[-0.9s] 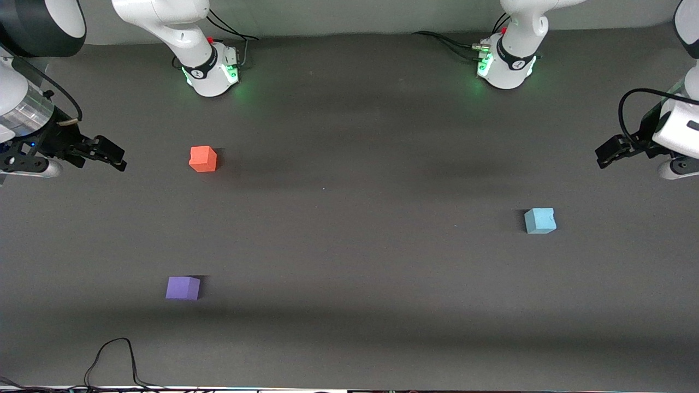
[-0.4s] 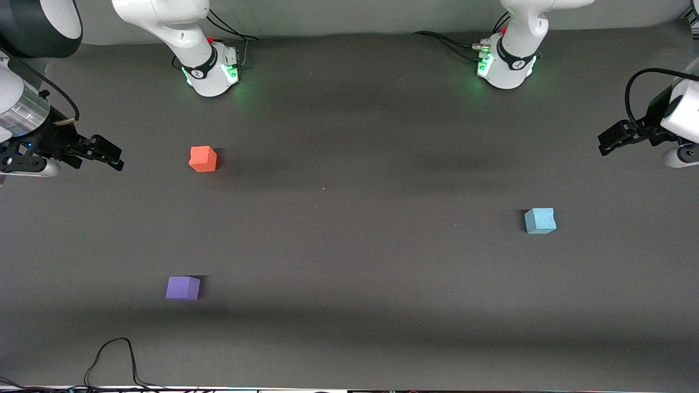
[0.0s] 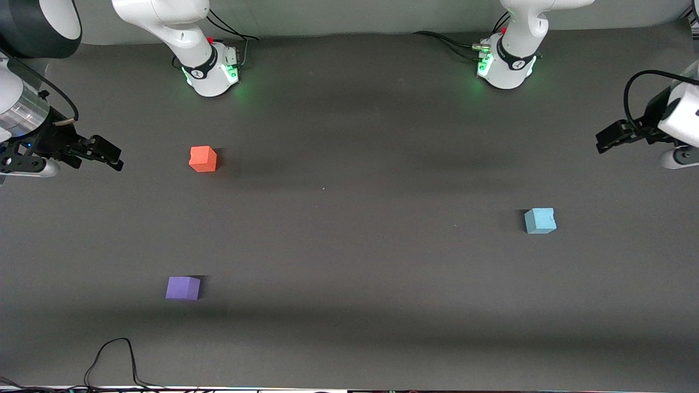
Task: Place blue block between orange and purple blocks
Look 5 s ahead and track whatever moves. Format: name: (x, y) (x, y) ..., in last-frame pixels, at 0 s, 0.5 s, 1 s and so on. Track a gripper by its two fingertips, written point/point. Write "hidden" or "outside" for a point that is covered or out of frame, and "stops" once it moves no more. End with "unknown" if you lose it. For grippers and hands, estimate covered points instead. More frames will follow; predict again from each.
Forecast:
light blue block: (540, 221) (540, 221) (540, 221) (540, 221) (538, 220) (542, 215) (568, 175) (508, 157) (407, 159) (343, 198) hidden
robot's left gripper: (601, 149)/(647, 141) (585, 151)/(629, 144) (555, 198)/(590, 194) (534, 223)/(563, 218) (523, 227)/(550, 222) (528, 224)/(545, 221) (565, 176)/(586, 172) (552, 137)/(576, 132) (397, 175)/(417, 166) (332, 205)/(348, 198) (321, 208)/(340, 200)

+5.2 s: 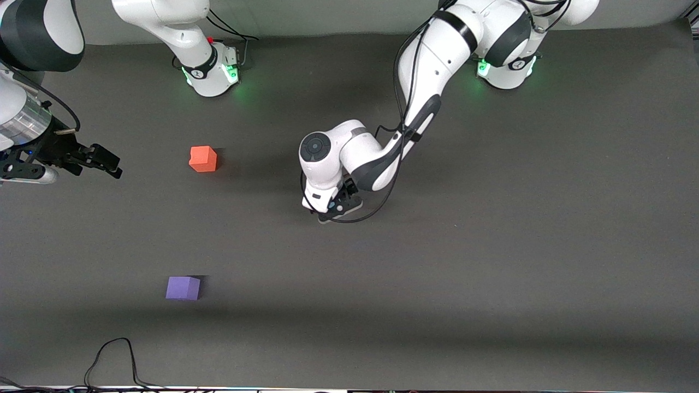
light blue block: hidden (330, 199) (330, 199) (330, 199) (329, 200) (318, 205) (273, 214) (204, 220) (200, 223) stops
robot's left gripper: (322, 211)/(348, 199) (391, 232)/(424, 216) (538, 213)/(577, 200) (592, 180)/(637, 172) (584, 174)/(630, 169) (593, 161)/(642, 160) (611, 158)/(660, 158) (611, 155)/(659, 155) (612, 154)/(661, 154) (612, 154)/(661, 154) (625, 153)/(675, 153)
robot's right gripper: (82, 172)/(118, 175) (125, 179)/(163, 175) (254, 190)/(288, 177) (303, 204)/(333, 193) (315, 203)/(341, 195) (316, 206)/(332, 203) (260, 218)/(277, 217) (194, 220)/(211, 221) (191, 223)/(207, 224) (174, 220)/(203, 222) (139, 195)/(170, 200)

